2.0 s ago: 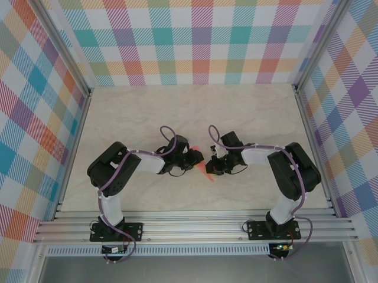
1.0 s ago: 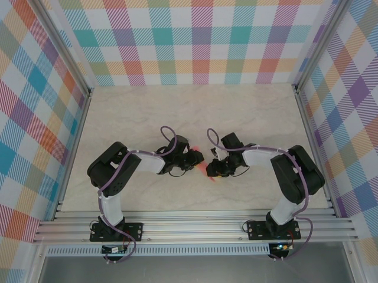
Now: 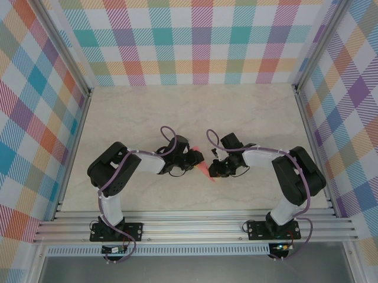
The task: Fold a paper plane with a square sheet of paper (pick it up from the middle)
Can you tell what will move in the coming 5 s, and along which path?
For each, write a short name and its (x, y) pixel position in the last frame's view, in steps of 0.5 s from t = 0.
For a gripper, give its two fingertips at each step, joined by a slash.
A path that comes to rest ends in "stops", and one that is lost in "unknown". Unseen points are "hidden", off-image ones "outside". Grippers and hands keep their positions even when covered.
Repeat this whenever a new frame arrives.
robot's right gripper: (210, 176)/(212, 176) (211, 177)/(213, 177) (212, 177)/(213, 177) (215, 172)/(217, 172) (202, 170)/(202, 170) (204, 172)/(204, 172) (205, 171)/(207, 172) (207, 172)/(210, 172) (207, 172)/(210, 173) (211, 171)/(215, 171) (205, 178)/(206, 178)

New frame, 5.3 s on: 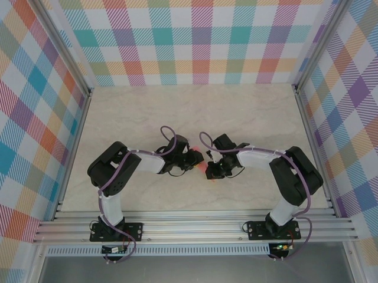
robot's right gripper: (208, 178)/(208, 178) (208, 178)/(208, 178) (209, 178)/(210, 178) (211, 180)/(212, 180) (215, 180)/(218, 180) (208, 172)/(212, 172) (209, 173)/(212, 173) (208, 168)/(209, 168) (202, 172)/(202, 172) (204, 173)/(204, 173) (205, 173)/(206, 173)

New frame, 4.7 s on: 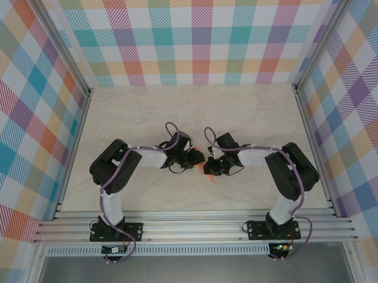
robot's left gripper: (201, 162)/(204, 160) (201, 162)/(204, 160) (201, 162)/(204, 160) (201, 162)/(204, 160) (201, 162)/(204, 160) (198, 155)/(202, 153) (199, 157)/(201, 156) (198, 159)/(201, 158) (195, 156)/(197, 155) (186, 148)/(188, 147) (181, 140)/(184, 139)
robot's right gripper: (204, 173)/(205, 173) (205, 175)/(206, 175) (210, 179)/(210, 179) (212, 177)/(212, 178) (205, 170)/(206, 170) stops

